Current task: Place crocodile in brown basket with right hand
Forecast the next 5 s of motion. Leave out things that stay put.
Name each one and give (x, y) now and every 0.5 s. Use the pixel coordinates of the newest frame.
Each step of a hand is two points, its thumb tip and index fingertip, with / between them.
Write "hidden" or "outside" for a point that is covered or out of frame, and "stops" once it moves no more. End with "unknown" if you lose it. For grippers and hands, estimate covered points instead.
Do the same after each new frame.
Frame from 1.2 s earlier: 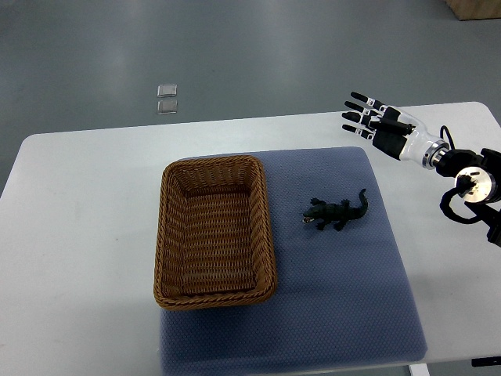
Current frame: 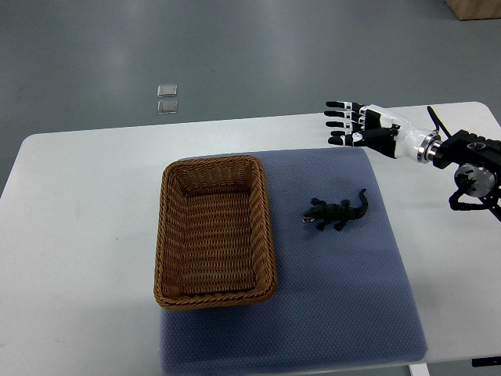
dark green toy crocodile: (336, 211) (336, 211) (336, 211) (336, 211) (336, 211) (336, 211) (336, 211) (335, 211) (335, 210) (331, 204) (320, 188)
white and black robot right hand: (345, 139)/(326, 104) (351, 176)/(316, 144) (355, 204)/(306, 174) (351, 205)/(299, 181) (351, 219)/(296, 200) (351, 221)/(297, 201) (350, 224)/(300, 203) (350, 224)/(304, 204) (351, 222)/(309, 202) (348, 215)/(307, 195) (337, 198)/(297, 180)

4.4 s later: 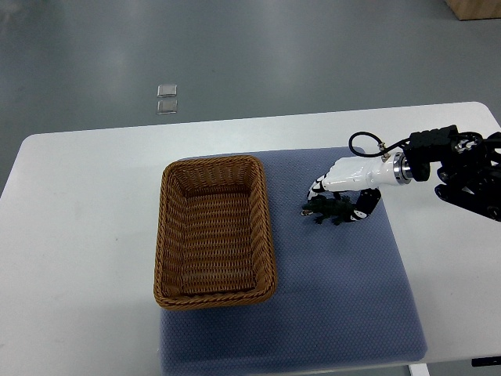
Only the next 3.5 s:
dark green toy crocodile: (333, 207) (322, 191) (310, 175) (281, 160) (227, 181) (213, 234) stops
white and black robot right hand: (350, 218)/(308, 198) (339, 201)/(298, 183) (329, 184)/(288, 168) (301, 168)/(261, 153) (251, 187)/(205, 176) (229, 221)/(178, 210) (250, 147)/(217, 102) (344, 106)/(323, 77)

